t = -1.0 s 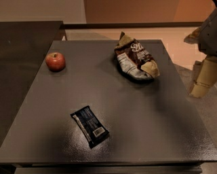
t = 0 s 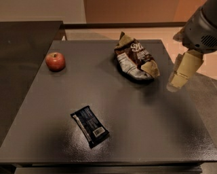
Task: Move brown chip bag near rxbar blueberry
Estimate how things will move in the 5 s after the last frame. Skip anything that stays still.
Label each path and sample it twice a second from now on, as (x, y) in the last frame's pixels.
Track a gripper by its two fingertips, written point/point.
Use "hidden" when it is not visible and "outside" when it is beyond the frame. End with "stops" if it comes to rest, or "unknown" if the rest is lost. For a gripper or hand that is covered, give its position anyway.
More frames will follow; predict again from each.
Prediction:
brown chip bag: (136, 58) (136, 58) (136, 58) (136, 58) (136, 58) (136, 58) (136, 58) (135, 59) (131, 62) (128, 70) (126, 80)
robot gripper with tan fingers: (171, 89)/(174, 38) (156, 81)/(167, 37) (145, 81)/(163, 42) (141, 85)/(158, 50) (138, 86)/(154, 54) (138, 82)/(148, 59) (141, 75)/(144, 63) (141, 70)/(143, 63) (139, 70)/(140, 63) (136, 78)/(138, 71) (135, 90)/(137, 83)

